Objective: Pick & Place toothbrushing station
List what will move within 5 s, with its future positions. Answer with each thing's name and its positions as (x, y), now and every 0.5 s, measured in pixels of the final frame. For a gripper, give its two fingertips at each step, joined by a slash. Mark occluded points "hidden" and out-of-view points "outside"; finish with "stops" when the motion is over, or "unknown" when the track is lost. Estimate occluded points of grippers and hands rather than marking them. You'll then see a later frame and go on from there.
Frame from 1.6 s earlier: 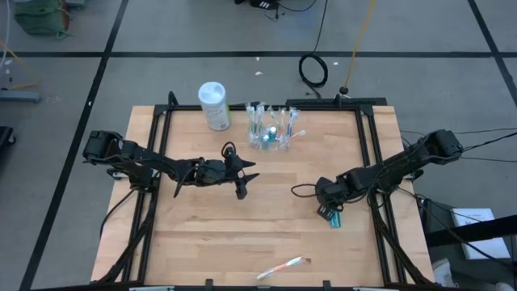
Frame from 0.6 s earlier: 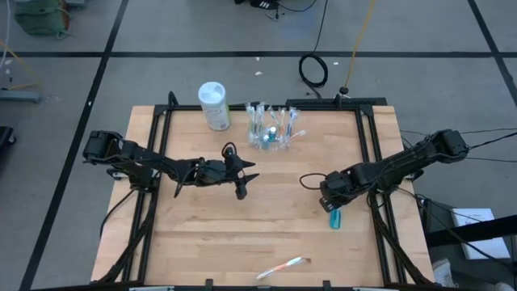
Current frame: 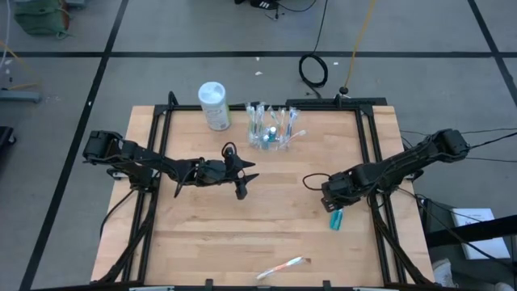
small teal mouthwash bottle: (336, 219) (336, 219) (335, 220) (334, 220) (318, 204) (286, 168) (277, 150) (274, 142) (272, 137) (272, 139) (272, 141)
robot's right gripper: (336, 208)/(343, 205) (336, 211)/(344, 211) (335, 209)/(342, 208) (330, 208)/(336, 208) (310, 198)/(313, 197) (289, 153)/(291, 149) (270, 141)/(273, 137) (272, 127)/(276, 124) (271, 132)/(274, 129) (266, 137)/(272, 130) (273, 153)/(276, 145)

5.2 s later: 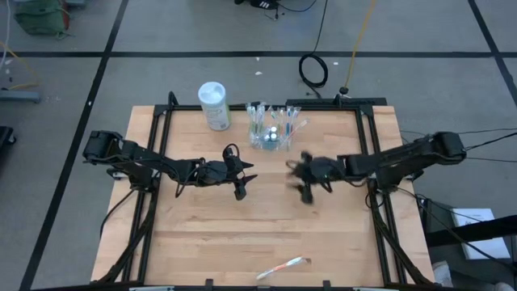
wrapped orange and white toothbrush: (283, 267) (283, 267) (283, 267) (283, 248) (283, 229) (289, 204) (296, 179) (296, 176) (296, 172) (296, 170) (292, 162)
robot's left gripper: (254, 166)/(257, 175) (254, 165)/(258, 175) (254, 167)/(258, 177) (256, 180)/(258, 190) (258, 178)/(259, 190) (262, 162)/(263, 173) (291, 162)/(292, 174) (294, 163)/(294, 175) (295, 168)/(296, 180) (295, 166)/(296, 172) (295, 163)/(295, 164)
robot's right gripper: (284, 181)/(285, 172) (295, 252)/(289, 242) (296, 265)/(291, 256) (291, 259)/(288, 254) (296, 225)/(295, 224) (304, 190)/(304, 189) (307, 176)/(306, 175) (307, 171)/(307, 170) (306, 169)/(306, 168) (306, 170)/(306, 167) (306, 159)/(307, 155)

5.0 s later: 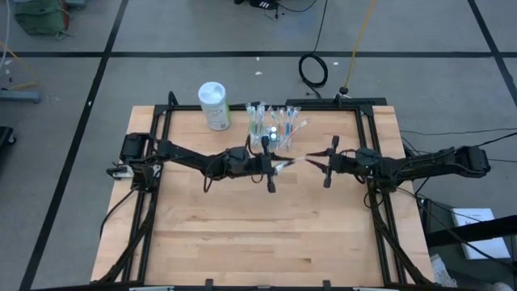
wrapped orange and white toothbrush: (292, 162) hidden hidden hidden hidden hidden (264, 133) stops
robot's left gripper: (295, 163)/(295, 164) (287, 133)/(288, 134) (282, 124)/(282, 125) (282, 127)/(282, 127) (284, 134)/(285, 136) (280, 128)/(284, 136) (249, 114)/(254, 124) (215, 126)/(216, 129) (197, 151)/(197, 151) (196, 159)/(196, 160) (201, 162)/(201, 163)
robot's right gripper: (306, 159)/(307, 155) (306, 161)/(308, 151) (306, 161)/(308, 151) (306, 161)/(308, 151) (306, 161)/(308, 151) (306, 161)/(308, 151) (313, 162)/(315, 153) (324, 164)/(324, 163) (326, 168)/(326, 168) stops

